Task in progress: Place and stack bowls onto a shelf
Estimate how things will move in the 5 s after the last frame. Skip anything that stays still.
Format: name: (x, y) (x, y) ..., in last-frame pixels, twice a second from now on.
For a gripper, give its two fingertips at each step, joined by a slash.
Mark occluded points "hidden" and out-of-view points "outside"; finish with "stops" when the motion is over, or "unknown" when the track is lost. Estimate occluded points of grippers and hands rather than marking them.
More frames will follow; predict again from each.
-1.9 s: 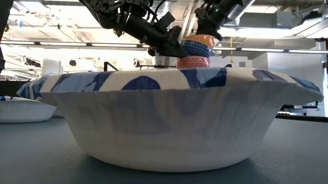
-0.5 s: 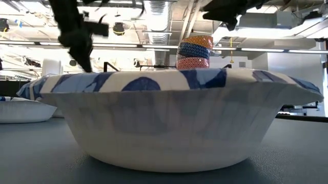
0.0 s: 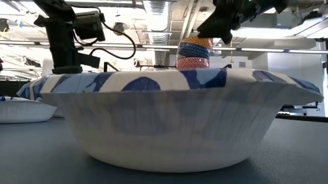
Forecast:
blue-and-white paper bowl: (71, 108) (71, 101) (73, 65) (95, 66) (117, 66) (138, 67) (138, 67) (138, 67) hidden hidden (138, 67)
blue-and-white paper bowl: (170, 118) (170, 118) (170, 118) (170, 118) (170, 118) (170, 118) (170, 118) (170, 118) (197, 94) (180, 43) (155, 9)
robot's left gripper: (75, 101)/(75, 102) (74, 106)/(74, 106) (91, 56)/(91, 56) (128, 32)/(128, 32) (137, 60)/(137, 60) (136, 56)/(137, 57) (120, 49)/(120, 48) (117, 68)/(113, 64) (117, 72)/(111, 65) (121, 69)/(120, 67) (115, 40)/(117, 39)
robot's right gripper: (197, 31)/(198, 37) (194, 39)/(195, 45) (194, 38)/(195, 44) (195, 38)/(195, 44) (195, 40)/(196, 45) (190, 59)/(192, 63) (183, 82)/(182, 86) (189, 90)/(186, 107) (198, 118)/(196, 129) (173, 31)/(173, 31) outside/(160, 0)

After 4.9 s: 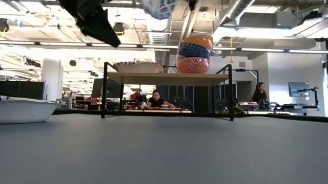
blue-and-white paper bowl: (159, 2) (144, 30) (143, 38) (139, 63) stops
robot's left gripper: (119, 45)/(120, 43) (98, 31)/(103, 31) (102, 30)/(107, 31) (102, 30)/(107, 31) (106, 28)/(112, 30) (134, 33)/(139, 32) (143, 63)/(148, 63) (139, 53)/(144, 52) (117, 44)/(117, 39) (50, 86)/(41, 77) (37, 106)/(33, 100)
robot's right gripper: outside (159, 31)/(159, 31) (156, 42)/(156, 42) (156, 41)/(158, 46) (157, 38)/(160, 44) (173, 17)/(175, 24) (187, 12)/(189, 18) (196, 13)/(198, 20) (200, 12)/(201, 20) (196, 2)/(196, 11) (190, 12)/(192, 21)

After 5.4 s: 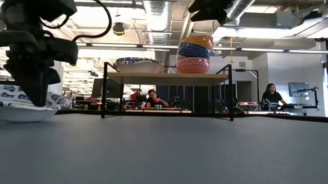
blue-and-white paper bowl: (22, 103) (28, 110) (28, 110) (28, 110) (28, 110) (35, 110) (67, 110) (76, 110) (85, 102) (95, 91) (98, 86)
robot's left gripper: (41, 106)/(38, 104) (69, 83)/(69, 83) (89, 73)/(89, 73) (60, 88)/(59, 88) (44, 94)/(39, 94) (36, 124)/(27, 127) (92, 91)/(84, 91) (82, 86)/(77, 87) (83, 83)/(79, 86) (90, 67)/(90, 72) (94, 67)/(93, 69)
robot's right gripper: (189, 11)/(191, 21) (182, 24)/(185, 32) (166, 55)/(170, 60) (135, 74)/(141, 80) (111, 76)/(120, 85) (114, 79)/(122, 89) (120, 84)/(127, 95) (120, 107)/(130, 115) (123, 106)/(123, 107) (136, 82)/(136, 82) (136, 76)/(137, 77)

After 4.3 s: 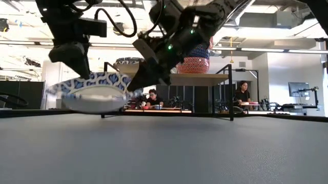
blue-and-white paper bowl: (94, 93) (97, 88) (100, 83) (121, 33) (135, 35) (135, 56) (137, 59) (138, 61) stops
robot's left gripper: (87, 74)/(85, 79) (94, 65)/(92, 70) (94, 59)/(94, 59) (103, 11)/(103, 11) (121, 36)/(122, 36) (122, 42)/(126, 39) (114, 49)/(121, 48) (120, 60)/(126, 59) (107, 39)/(111, 36) (84, 60)/(84, 56) (50, 64)/(45, 55)
robot's right gripper: (129, 89)/(129, 89) (138, 78)/(138, 78) (145, 63)/(148, 65) (169, 44)/(173, 47) (171, 45)/(176, 48) (177, 50)/(181, 52) (174, 49)/(178, 51) (175, 50)/(180, 52) (168, 52)/(174, 55) (155, 34)/(160, 42) (133, 61)/(139, 70)

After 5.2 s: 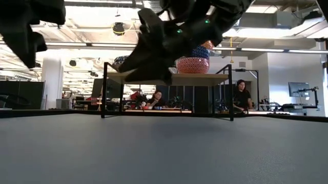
blue-and-white paper bowl: hidden hidden (0, 99) (0, 103) (1, 105) (3, 111) (6, 110) (11, 109) (31, 102) (68, 47) (141, 24)
robot's left gripper: (30, 65)/(23, 54) outside outside outside outside (14, 131)/(4, 131) (4, 133)/outside (11, 131)/outside (36, 125)/(26, 126) (83, 26)/(82, 24) (91, 19)/(94, 19)
robot's right gripper: (120, 70)/(126, 79) (68, 57)/(77, 74) (25, 89)/(42, 106) (20, 90)/(39, 109) (21, 92)/(40, 110) (25, 97)/(44, 114) (37, 99)/(52, 117) (53, 98)/(68, 112) (58, 108)/(64, 113) (107, 63)/(108, 63) (159, 19)/(159, 19)

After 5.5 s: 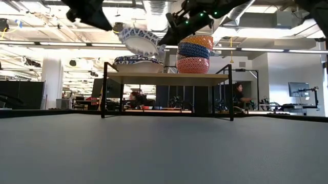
blue-and-white paper bowl: (142, 42) (141, 51) (140, 60) stops
robot's left gripper: (108, 30)/(111, 29) (120, 19)/(123, 19) (144, 36)/(147, 36) (139, 58)/(141, 58) (141, 25)/(143, 23) outside (101, 26)/(101, 26) (90, 38)/(90, 38) (90, 34)/(90, 34) (93, 43)/(93, 43) (84, 54)/(84, 54)
robot's right gripper: (160, 41)/(160, 42) (156, 36)/(159, 44) (174, 17)/(178, 26) (203, 8)/(206, 18) (235, 7)/(232, 17) outside/(249, 1) (260, 20)/(260, 20) (261, 33)/(261, 33) (256, 34)/(255, 34) (253, 42)/(253, 42) (258, 48)/(257, 49)

